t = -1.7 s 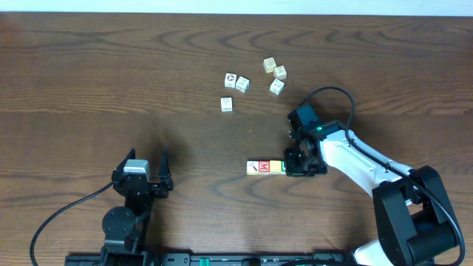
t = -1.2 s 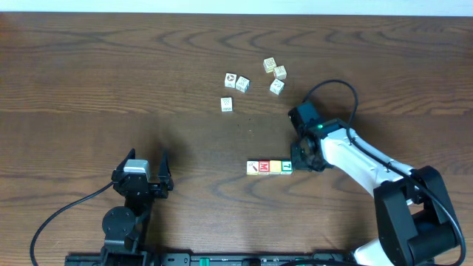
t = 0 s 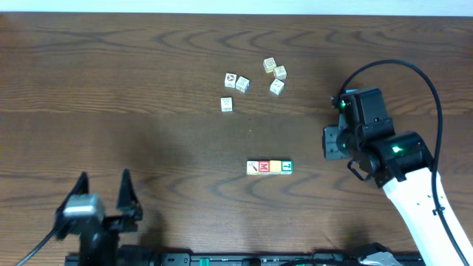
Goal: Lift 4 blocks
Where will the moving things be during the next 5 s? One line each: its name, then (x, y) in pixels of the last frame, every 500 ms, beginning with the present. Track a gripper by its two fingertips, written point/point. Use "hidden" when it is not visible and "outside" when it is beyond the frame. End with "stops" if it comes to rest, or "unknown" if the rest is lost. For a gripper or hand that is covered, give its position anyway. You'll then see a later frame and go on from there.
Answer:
robot's left gripper: (87, 173)/(125, 171) (89, 179)/(138, 179) (128, 184)/(129, 184) (147, 184)/(149, 184) (175, 158)/(177, 158) (167, 168)/(169, 168) (183, 170)/(184, 170) (197, 165)/(198, 165) (217, 165)/(218, 165) (220, 164)/(221, 164) (225, 166)/(226, 166)
robot's right gripper: (330, 137)/(338, 136) (334, 153)/(336, 153) (343, 164)/(343, 164) (345, 165)/(345, 165) (336, 167)/(336, 167) (343, 164)/(343, 164) (331, 173)/(331, 173) (325, 166)/(325, 166) (319, 164)/(319, 164) (319, 165)/(319, 165) (316, 166)/(316, 166)

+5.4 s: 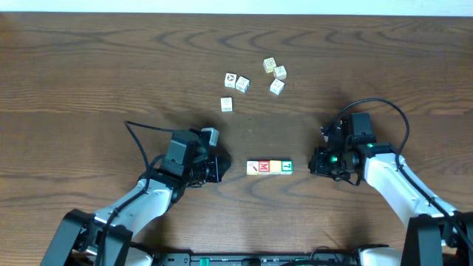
white block with hammer picture: (253, 168) (253, 168) (252, 168) (249, 168) (248, 168) (248, 168) (246, 169) (242, 169) stops
red letter M block: (264, 167) (264, 167) (263, 167) (260, 168) (259, 168) (259, 168) (257, 169) (253, 169) stops
yellow block: (276, 167) (276, 167) (275, 167) (272, 168) (271, 168) (271, 168) (268, 168) stops
green letter block: (287, 167) (287, 167) (286, 167) (283, 167) (282, 168) (282, 168) (280, 168) (276, 169) stops
robot's right gripper: (309, 166)/(309, 166) (302, 168)/(302, 168) (294, 167)/(294, 167) (289, 167)/(289, 167) (288, 168)/(288, 168) (290, 169)/(290, 169) (290, 167)/(290, 167) (282, 169)/(282, 169) stops

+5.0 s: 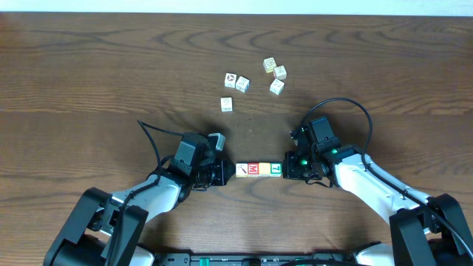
white block with hammer picture: (242, 170) (241, 170) (241, 170) (241, 170) (240, 170) (240, 170) (240, 170) (240, 168) (240, 165) (239, 163) (238, 158)
red letter M block: (253, 169) (253, 169) (253, 169) (252, 169) (252, 169) (251, 169) (251, 169) (252, 168) (251, 166) (250, 163) (250, 157)
yellow block: (265, 169) (264, 169) (264, 169) (264, 169) (263, 169) (263, 168) (263, 168) (263, 168) (263, 166) (262, 162) (261, 157)
green letter block: (276, 169) (275, 169) (275, 169) (275, 168) (274, 168) (274, 168) (274, 168) (275, 168) (274, 166) (273, 162) (273, 157)
robot's left gripper: (235, 169)/(235, 169) (235, 169)/(235, 169) (234, 169)/(235, 169) (235, 169)/(235, 169) (234, 169)/(235, 169) (234, 169)/(235, 169) (234, 169)/(235, 169) (235, 166)/(235, 166) (234, 165)/(235, 165) (233, 162)/(234, 162) (233, 157)/(234, 157)
robot's right gripper: (283, 169)/(283, 169) (282, 169)/(282, 169) (281, 169)/(281, 169) (280, 167)/(280, 167) (279, 168)/(279, 168) (278, 168)/(278, 168) (278, 168)/(278, 168) (279, 168)/(279, 168) (278, 166)/(278, 166) (277, 162)/(277, 162) (277, 157)/(277, 157)

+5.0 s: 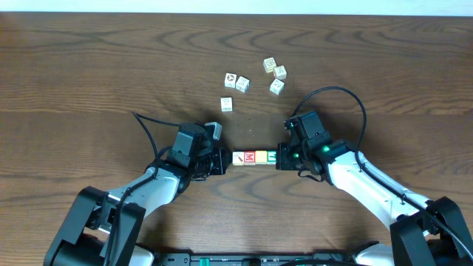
white block with hammer picture: (238, 158) (236, 158) (236, 158) (236, 158) (237, 157) (237, 155) (238, 152) (238, 150) stops
red letter M block: (250, 157) (248, 157) (248, 156) (248, 156) (248, 155) (249, 153) (250, 151) (249, 149) (249, 147) stops
yellow block: (261, 157) (259, 155) (259, 154) (258, 153) (258, 153) (260, 152) (261, 151) (260, 149) (260, 146) stops
green letter block: (273, 157) (271, 154) (270, 153) (270, 151) (270, 151) (271, 151) (273, 151) (272, 148) (271, 144) stops
robot's left gripper: (233, 157)/(234, 157) (233, 158)/(234, 158) (233, 158)/(234, 158) (233, 158)/(234, 158) (234, 156)/(234, 155) (234, 150)/(235, 149) stops
robot's right gripper: (277, 157)/(277, 157) (276, 153)/(276, 153) (276, 153)/(276, 153) (275, 149)/(275, 149) (277, 153)/(277, 153) (279, 154)/(279, 154) (278, 151)/(278, 151) (278, 150)/(278, 150) (278, 144)/(278, 144) (277, 141)/(277, 141) (278, 140)/(278, 140)

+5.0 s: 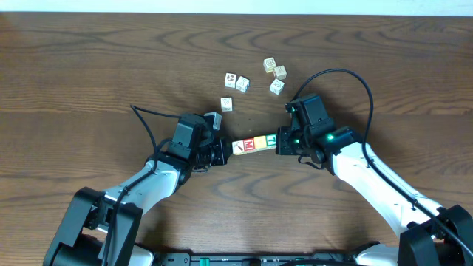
white block with hammer picture: (238, 147) (239, 144) (240, 142) (241, 140) (240, 140) (242, 134) stops
red letter M block: (249, 145) (250, 143) (251, 141) (252, 140) (252, 140) (254, 136) (255, 135) (256, 135) stops
yellow block: (260, 143) (262, 142) (263, 141) (264, 141) (264, 140) (265, 139) (266, 139) (267, 138) (268, 138) (269, 135) (269, 133)
green letter block: (271, 141) (273, 141) (275, 142) (275, 141) (275, 140) (276, 142) (277, 142) (278, 142) (279, 142) (280, 137) (281, 134)
robot's left gripper: (234, 147)/(235, 147) (235, 144)/(236, 144) (236, 143)/(236, 143) (236, 138)/(237, 138) (236, 138)/(237, 138) (237, 131)/(238, 131) (236, 125)/(237, 125) (237, 127)/(238, 127) stops
robot's right gripper: (278, 140)/(278, 140) (280, 144)/(280, 144) (280, 144)/(280, 144) (281, 143)/(281, 143) (280, 140)/(280, 140) (282, 143)/(282, 143) (280, 146)/(280, 146) (283, 147)/(283, 147) (285, 143)/(285, 143) (285, 138)/(285, 138) (285, 135)/(285, 135)

